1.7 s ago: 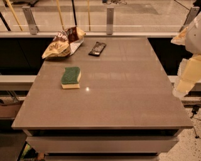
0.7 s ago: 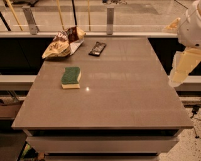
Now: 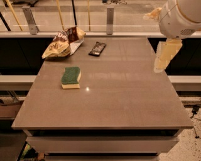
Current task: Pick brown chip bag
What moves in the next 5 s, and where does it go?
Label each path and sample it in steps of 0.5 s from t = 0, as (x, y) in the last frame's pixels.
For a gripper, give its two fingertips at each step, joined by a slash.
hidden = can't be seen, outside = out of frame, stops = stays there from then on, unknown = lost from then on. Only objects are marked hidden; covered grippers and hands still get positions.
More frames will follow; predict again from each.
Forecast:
robot gripper with yellow fingers: (144, 17)/(157, 71) (125, 14)/(139, 65) (109, 11)/(123, 61) (98, 9)/(112, 57) (94, 7)/(108, 52) (89, 6)/(103, 48) (82, 7)/(97, 47) (75, 8)/(92, 47) (68, 11)/(85, 48) (61, 15)/(79, 51) (56, 19)/(76, 54)

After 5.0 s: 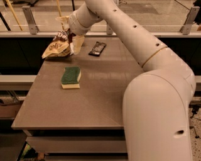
brown chip bag: (64, 42) (64, 42) (64, 42) (64, 42) (63, 42) (64, 42) (64, 42) (64, 42) (62, 40) (60, 36) (58, 33)
robot gripper with yellow fingers: (56, 19)/(76, 54) (55, 22)/(75, 55) (55, 24)/(76, 56) (57, 28)/(75, 56) (58, 37)/(69, 53) (61, 42)/(66, 49) (62, 44)/(64, 48) (61, 43)/(63, 47) (59, 40)/(61, 44) (56, 33)/(58, 37) (55, 27)/(58, 31)

